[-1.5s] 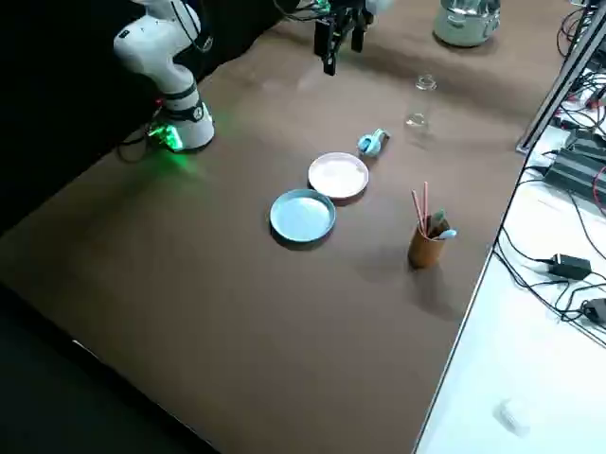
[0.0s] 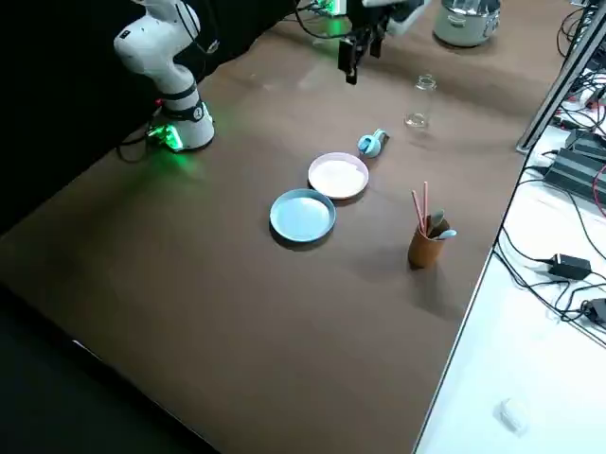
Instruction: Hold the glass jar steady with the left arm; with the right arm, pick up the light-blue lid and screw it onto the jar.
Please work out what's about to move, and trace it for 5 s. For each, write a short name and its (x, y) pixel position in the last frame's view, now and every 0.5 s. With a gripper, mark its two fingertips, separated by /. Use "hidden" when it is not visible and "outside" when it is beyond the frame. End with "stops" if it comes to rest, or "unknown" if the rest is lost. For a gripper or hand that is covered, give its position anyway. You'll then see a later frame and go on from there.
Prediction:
left gripper: (351, 83)/(375, 57) (360, 107)/(369, 84) (369, 131)/(362, 111) (375, 148)/(358, 130) (377, 151)/(359, 135) (378, 153)/(360, 138) (378, 153)/(360, 139) (378, 153)/(361, 139) (377, 152)/(362, 140) (375, 151)/(363, 141) (380, 144)/(368, 135)
right gripper: outside outside outside (449, 32)/(471, 54) (437, 54)/(461, 71) (427, 74)/(452, 87) (423, 83)/(446, 95) (418, 92)/(441, 103) (413, 98)/(437, 108) (408, 103)/(432, 112) (405, 106)/(429, 114)

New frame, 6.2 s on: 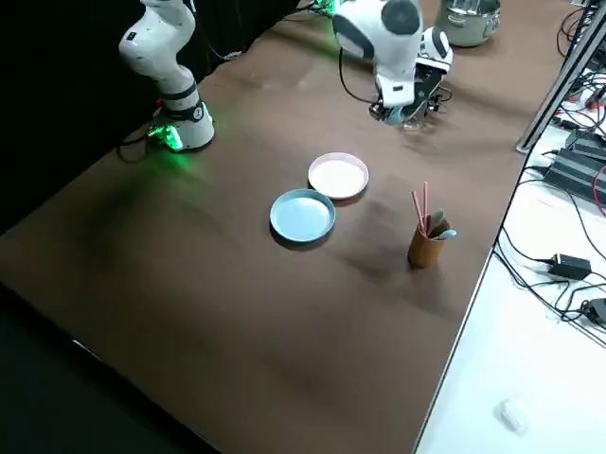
light-blue lid: (396, 112) (405, 94) (411, 75) (415, 56) (413, 52) (409, 53) (408, 58) (410, 65) (413, 72) (415, 75) (416, 77)
left gripper: (401, 115)/(389, 108) (412, 96)/(398, 89) (416, 77)/(404, 70) (417, 60)/(409, 50) (417, 55)/(408, 46) (418, 54)/(405, 46) (418, 59)/(405, 51) (421, 66)/(406, 58) (423, 73)/(408, 65) (425, 76)/(409, 68) (426, 77)/(410, 69)

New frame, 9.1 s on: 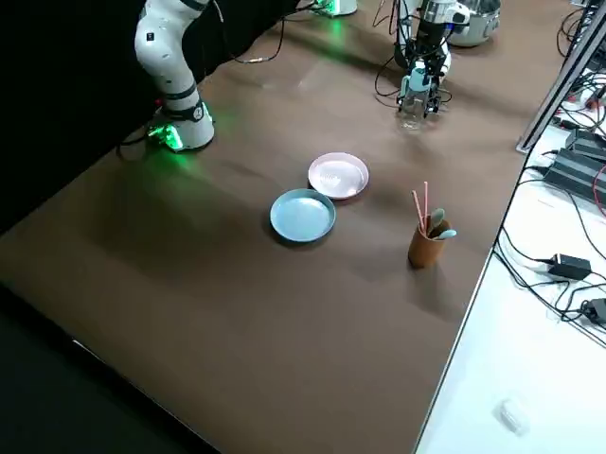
left gripper: (428, 78)/(412, 71) (428, 79)/(412, 71) (429, 80)/(411, 72) (429, 80)/(411, 71) (430, 80)/(411, 70) (432, 80)/(410, 68) (434, 80)/(409, 66) (435, 79)/(409, 64) (435, 78)/(410, 61) stops

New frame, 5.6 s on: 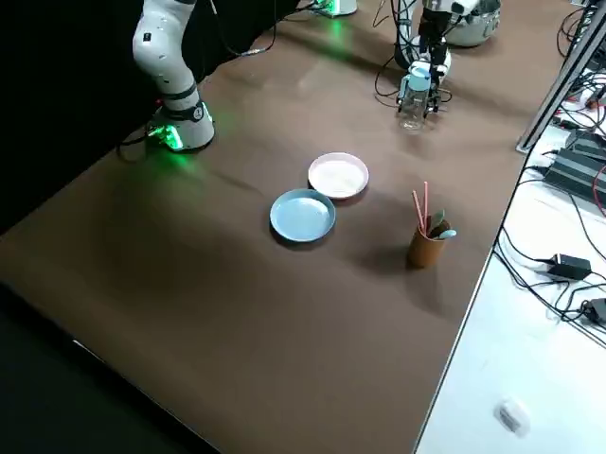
left gripper: (434, 76)/(415, 57) (430, 81)/(415, 63) (429, 84)/(414, 66) (429, 84)/(414, 68) (428, 82)/(414, 69) (427, 81)/(415, 70) (425, 82)/(417, 70) (423, 83)/(418, 69) (421, 83)/(420, 69) (418, 82)/(423, 70) (415, 81)/(426, 71)

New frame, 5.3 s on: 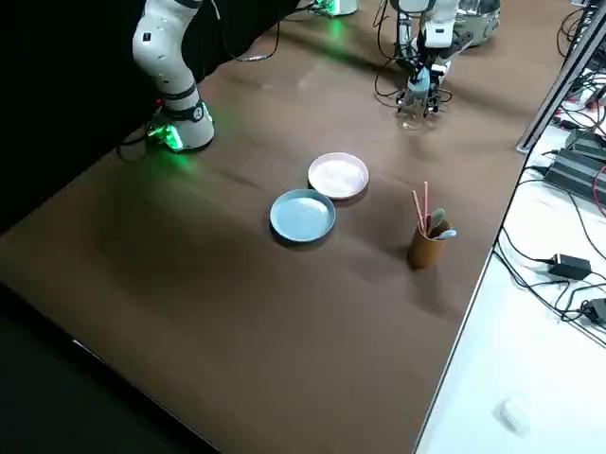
left gripper: (414, 80)/(428, 72) (412, 79)/(430, 73) (411, 77)/(432, 75) (411, 74)/(433, 77) (410, 72)/(434, 78) (409, 75)/(436, 83) (407, 80)/(437, 90) (406, 87)/(438, 97) (404, 104)/(438, 105) (402, 121)/(437, 113) (401, 131)/(437, 118)

